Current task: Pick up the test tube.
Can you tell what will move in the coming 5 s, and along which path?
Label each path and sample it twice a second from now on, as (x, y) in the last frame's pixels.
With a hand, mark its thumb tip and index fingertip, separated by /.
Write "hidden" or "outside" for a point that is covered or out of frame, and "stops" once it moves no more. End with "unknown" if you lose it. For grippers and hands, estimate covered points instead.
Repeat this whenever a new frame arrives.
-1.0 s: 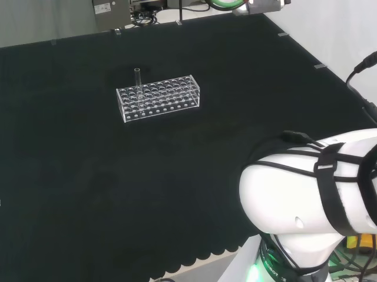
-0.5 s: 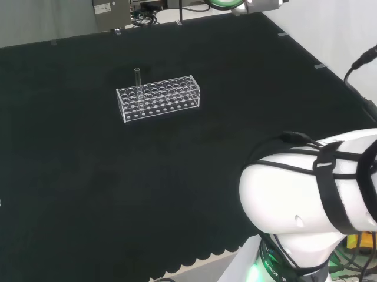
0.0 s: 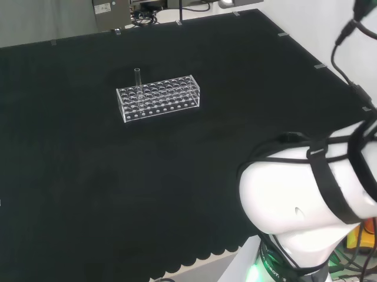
robot hand: outside (147, 10)/(155, 6) (136, 21)/(144, 17) (132, 32)/(140, 28) (129, 49)/(137, 44) (129, 62)/(137, 55) (132, 76)/(139, 67) (134, 85)/(141, 74) (133, 86)/(140, 75) (130, 86)/(138, 75) (128, 84)/(136, 73)

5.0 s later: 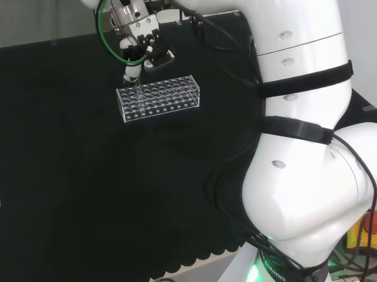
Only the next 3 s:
clear glass test tube: (140, 90) (139, 91) (138, 92) (135, 91) (136, 75) (137, 60) (138, 47)
robot hand: (128, 84)/(136, 73) (132, 85)/(139, 74) (132, 83)/(138, 74) (128, 79)/(136, 73) (130, 64)/(138, 59) (132, 48)/(140, 44) (133, 36)/(141, 32)

